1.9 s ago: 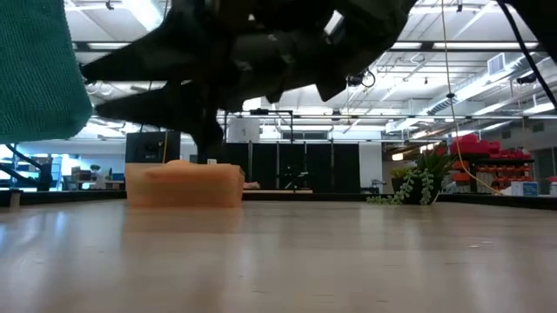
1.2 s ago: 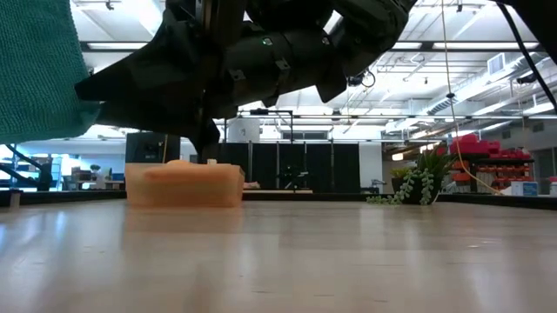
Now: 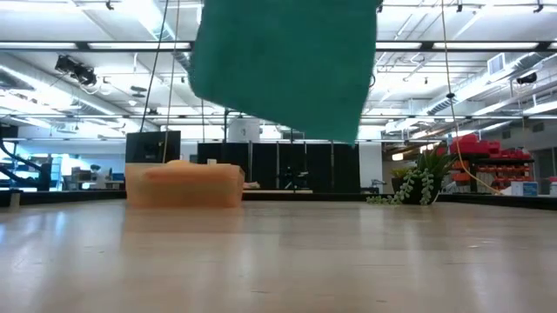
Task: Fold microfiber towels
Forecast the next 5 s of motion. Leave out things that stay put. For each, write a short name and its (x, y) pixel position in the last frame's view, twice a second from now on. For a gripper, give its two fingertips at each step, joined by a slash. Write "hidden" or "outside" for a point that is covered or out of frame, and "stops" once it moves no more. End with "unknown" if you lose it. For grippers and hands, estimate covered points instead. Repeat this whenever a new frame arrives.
teal microfiber towel: (285, 54) (346, 80) (348, 178) (351, 196) (354, 214) (358, 228) (362, 229) (366, 230) (365, 230) (345, 230) (325, 230)
robot's left gripper: outside outside (184, 92)/(185, 91) (212, 143)/(214, 141) (213, 156)/(221, 146) (211, 170)/(220, 160) (216, 199)/(220, 195) (252, 163)/(252, 163) (247, 210)/(247, 210) (275, 169)/(276, 168) (268, 233)/(268, 233)
robot's right gripper: outside (461, 3)/(461, 3) outside outside (506, 179)/(506, 179) (518, 186)/(518, 187) (534, 174)/(532, 183) (547, 129)/(547, 139) outside outside outside

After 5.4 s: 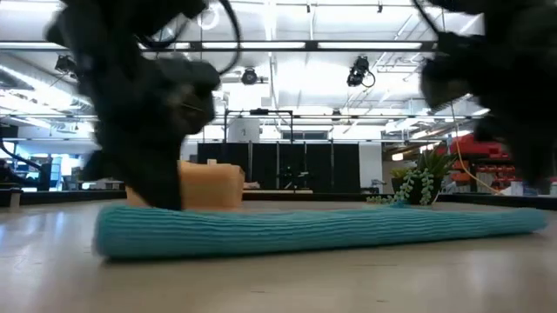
teal microfiber towel: (309, 230) (309, 230) (309, 231) (309, 231) (330, 233) (349, 232) (357, 231) (361, 231) stops
robot's left gripper: (177, 221)/(178, 221) (165, 196)/(166, 196) (124, 229)/(124, 229) (158, 177)/(158, 176) (176, 224)/(176, 224) (205, 194)/(205, 194) (205, 241)/(205, 240) (230, 171)/(231, 168) (235, 197)/(248, 179) (232, 229)/(257, 195) (231, 218)/(250, 190)
robot's right gripper: (554, 194)/(554, 194) (379, 185)/(379, 185) (373, 202)/(373, 202) (387, 166)/(388, 166) (412, 227)/(412, 227) (380, 140)/(380, 141) (403, 152)/(403, 153) (410, 156)/(410, 157) (413, 159)/(413, 159) (415, 162)/(415, 162) (422, 163)/(422, 164)

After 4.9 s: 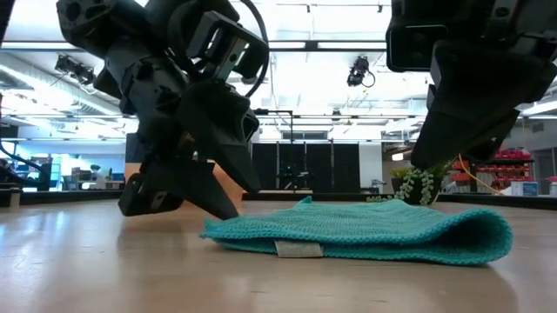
teal microfiber towel: (363, 231) (363, 231) (366, 231) (369, 231) (374, 232) (380, 232) (380, 232) (390, 233) (395, 233) (386, 231) (388, 231)
robot's left gripper: (236, 217)/(256, 188) (230, 193)/(250, 161) (215, 237)/(238, 210) (232, 211)/(251, 188) (218, 224)/(243, 193) (227, 236)/(253, 204) (243, 206)/(267, 172) (232, 238)/(257, 209) (245, 237)/(271, 206) (252, 222)/(277, 192) (254, 238)/(275, 214)
robot's right gripper: (419, 163)/(419, 163) (422, 165)/(422, 166) (419, 165)/(419, 165) (420, 166)/(420, 166) (420, 166)/(420, 166) (420, 166)/(420, 166) (424, 166)/(424, 166) (425, 166)/(425, 167) (431, 169)/(431, 169) stops

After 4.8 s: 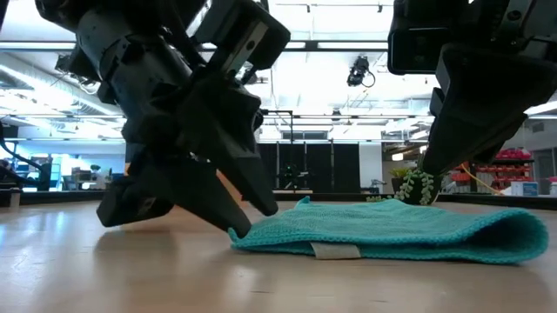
teal microfiber towel: (386, 231) (390, 231) (391, 228) (374, 230) (352, 232) (337, 235) (346, 237) (352, 237) stops
robot's left gripper: (250, 235)/(271, 211) (260, 230)/(270, 219) (274, 187)/(275, 186) (258, 188)/(259, 187) (223, 194)/(223, 194) (204, 209)/(204, 209) (176, 219)/(185, 209) (206, 145)/(173, 134) (230, 168)/(144, 185) (227, 229)/(161, 252) (217, 242)/(199, 248)
robot's right gripper: (432, 169)/(432, 170) (432, 169)/(432, 170) (432, 170)/(432, 170) (438, 170)/(438, 170) (485, 186)/(485, 187) (459, 223)/(459, 224) (494, 259)/(494, 260) (493, 209)/(492, 210) (522, 77)/(488, 104) (539, 65)/(490, 105) outside/(488, 140)

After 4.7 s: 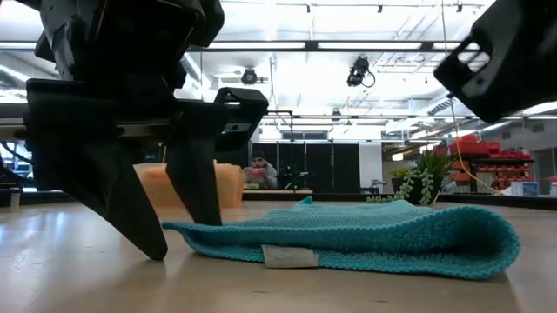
teal microfiber towel: (352, 237) (357, 239) (361, 241) (364, 240) (368, 222) (386, 157) (394, 153) (379, 202) (331, 170) (318, 156) (322, 158)
robot's left gripper: (221, 237)/(169, 255) (217, 243)/(209, 246) (217, 244)/(211, 246) (191, 250)/(188, 251) (206, 192)/(204, 191) (272, 87)/(272, 86) outside (231, 90)/(230, 88) (297, 75)/(297, 74) outside (213, 96)/(213, 95)
robot's right gripper: (554, 63)/(495, 103) outside/(477, 201) outside/(464, 254) outside/(482, 285) (551, 200)/(547, 200) (487, 104)/(487, 104) outside (423, 142)/(423, 142) (359, 121)/(359, 121) (346, 37)/(346, 38) (438, 96)/(437, 96)

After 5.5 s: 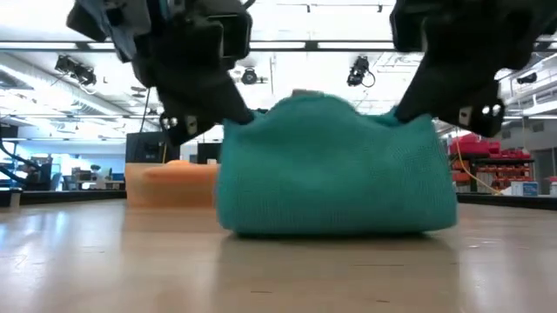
teal microfiber towel: (336, 174) (329, 197) (323, 201) (322, 200) (316, 196) (314, 202) (313, 205) (311, 206) (307, 208) (302, 210) (298, 210)
robot's left gripper: (244, 124)/(244, 123) (264, 164)/(264, 164) (258, 182)/(259, 181) (278, 160)/(282, 155) (275, 215)/(276, 215) (280, 221)/(280, 221) (284, 196)/(284, 196) (274, 184)/(274, 184) (257, 208)/(257, 208) (265, 153)/(266, 151) (213, 213)/(213, 213)
robot's right gripper: (400, 121)/(400, 121) (367, 168)/(367, 168) (359, 187)/(359, 187) (346, 181)/(347, 181) (330, 171)/(331, 171) (319, 165)/(320, 166) (316, 153)/(325, 167) (355, 173)/(355, 173) (394, 200)/(394, 201) (348, 177)/(348, 177) (379, 221)/(379, 221)

